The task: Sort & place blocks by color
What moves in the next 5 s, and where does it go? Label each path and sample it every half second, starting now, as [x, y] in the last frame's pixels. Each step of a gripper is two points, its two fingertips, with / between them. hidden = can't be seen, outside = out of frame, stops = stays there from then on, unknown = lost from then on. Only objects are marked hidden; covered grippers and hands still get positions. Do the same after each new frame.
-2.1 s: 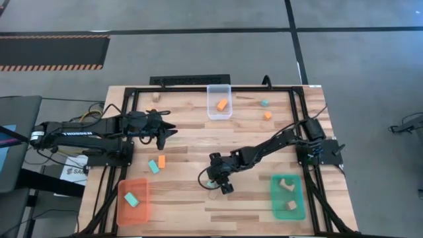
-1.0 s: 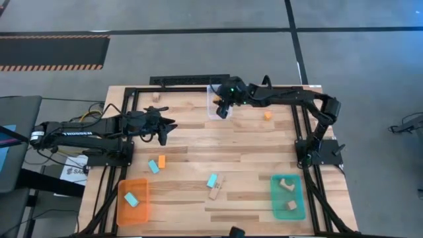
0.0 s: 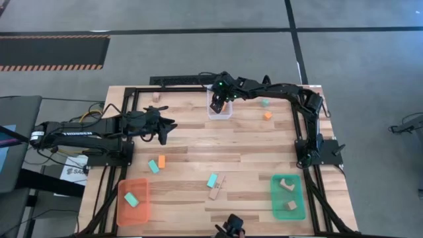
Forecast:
teal cube: [264, 103] [264, 103] [264, 103] [264, 103] [264, 103] hidden hidden hidden hidden [198, 196] [198, 196]
robot's left gripper: [175, 122]/[177, 125] [175, 123]/[177, 126] [175, 123]/[177, 127] [175, 123]/[177, 127] [174, 123]/[177, 126] [174, 123]/[176, 126] [175, 124]/[177, 127] [175, 122]/[177, 126] [170, 131]/[172, 135] [163, 137]/[165, 141] [167, 135]/[169, 138]
robot's right gripper: [212, 101]/[217, 94] [220, 102]/[226, 94] [251, 100]/[258, 94] [262, 105]/[267, 100] [265, 105]/[267, 102] [258, 106]/[258, 106] [256, 134]/[256, 134] [266, 176]/[266, 176] [205, 183]/[205, 183] [183, 179]/[183, 179] [195, 196]/[195, 195]

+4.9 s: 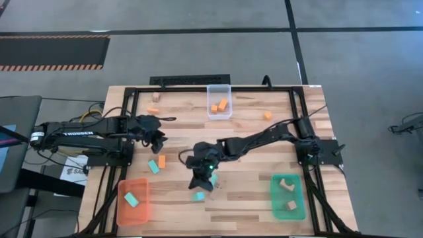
teal cube: [198, 196] [198, 196] [198, 196] [198, 197] [191, 186] [180, 167] [180, 161] hidden [189, 120] [183, 128] [184, 129]
robot's left gripper: [166, 135]/[168, 139] [168, 134]/[169, 137] [167, 134]/[169, 138] [167, 136]/[169, 140] [167, 137]/[168, 141] [166, 153]/[168, 154] [166, 142]/[168, 143] [174, 134]/[171, 133] [173, 127]/[168, 126] [180, 129]/[178, 127] [186, 129]/[184, 127]
robot's right gripper: [190, 190]/[190, 190] [203, 206]/[199, 199] [199, 202]/[195, 186] [198, 205]/[195, 190] [195, 197]/[195, 191] [181, 168]/[180, 162] [181, 158]/[180, 152] [190, 133]/[191, 127] [188, 127]/[188, 121] [183, 132]/[183, 126] [183, 131]/[183, 125]

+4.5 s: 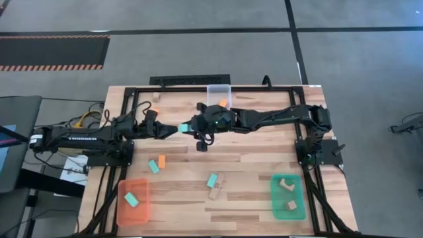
teal cube: [183, 128] [184, 129] [185, 130] [186, 131] [186, 138] [180, 162] hidden hidden hidden [143, 216] [143, 216]
robot's left gripper: [180, 129]/[178, 127] [186, 129]/[184, 127] [190, 129]/[188, 127] [190, 130]/[190, 129] [190, 133]/[189, 132] [162, 168]/[164, 171] [129, 196]/[131, 200] [134, 202]/[137, 211] [148, 180]/[150, 191] [156, 154]/[166, 159] [157, 157]/[167, 161]
robot's right gripper: [183, 132]/[183, 126] [183, 131]/[183, 125] [184, 134]/[183, 127] [185, 135]/[185, 129] [192, 140]/[190, 125] [217, 136]/[217, 122] [220, 141]/[219, 127] [222, 141]/[219, 127] [221, 162]/[219, 149] [223, 179]/[223, 167] [226, 178]/[226, 166]

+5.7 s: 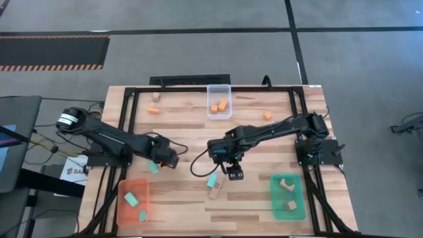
orange rectangular block: [162, 161] [179, 136] [184, 147] [190, 152] [195, 152] [215, 134] [218, 104] [216, 102] stops
robot's left gripper: [166, 158]/[169, 159] [180, 134]/[182, 135] [187, 147]/[185, 149] [197, 149]/[195, 150] [199, 149]/[196, 150] [190, 137]/[191, 141] [175, 124]/[181, 127] [174, 123]/[181, 126] [171, 113]/[177, 118] [165, 109]/[172, 113] [155, 107]/[161, 114]
robot's right gripper: [231, 171]/[229, 159] [217, 138]/[217, 124] [197, 146]/[191, 130] [198, 158]/[190, 143] [195, 156]/[191, 150] [217, 135]/[215, 133] [219, 101]/[219, 99] [215, 91]/[216, 90] [214, 90]/[219, 85] [228, 86]/[233, 78] [246, 81]/[250, 72]

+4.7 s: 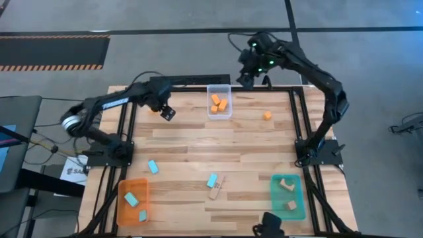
orange cube: [268, 115] [268, 115] [268, 115] [268, 115] [268, 115] [268, 116] hidden hidden hidden hidden [214, 104]
robot's left gripper: [160, 107]/[167, 113] [155, 107]/[159, 115] [157, 110]/[162, 117] [164, 109]/[169, 115] [169, 99]/[175, 105] [169, 100]/[176, 106] [169, 101]/[176, 106] [169, 101]/[176, 107] [170, 100]/[176, 106] [166, 102]/[172, 109] [155, 103]/[164, 106]
robot's right gripper: [235, 81]/[239, 73] [248, 82]/[251, 73] [245, 84]/[248, 75] [254, 97]/[259, 91] [264, 111]/[271, 106] [265, 117]/[273, 111] [264, 120]/[270, 114] [266, 117]/[270, 115] [227, 96]/[230, 93] [215, 98]/[219, 94] [214, 98]/[222, 89]

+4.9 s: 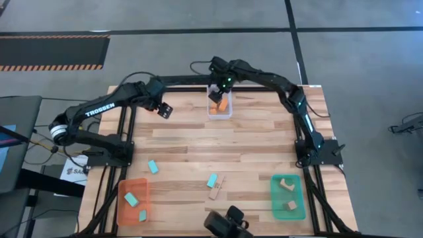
natural wooden block: hidden [156, 97] [155, 97] [154, 97] [153, 95] [174, 113] [208, 144] [248, 175] [283, 188] [286, 182] [288, 182]
robot's left gripper: [157, 104]/[165, 109] [151, 96]/[160, 98] [152, 96]/[161, 98] [153, 96]/[157, 97] [151, 95]/[155, 96] [177, 103]/[178, 105] [204, 138]/[203, 141] [249, 181]/[248, 184] [282, 187]/[282, 191] [282, 177]/[282, 184] [264, 168]/[264, 177]
robot's right gripper: [213, 100]/[221, 92] [220, 98]/[227, 88] [221, 100]/[228, 90] [221, 101]/[227, 91] [227, 102]/[233, 92] [252, 117]/[260, 107] [269, 163]/[279, 154] [271, 178]/[276, 163] [287, 185]/[293, 171] [290, 187]/[296, 173] [290, 187]/[296, 173]

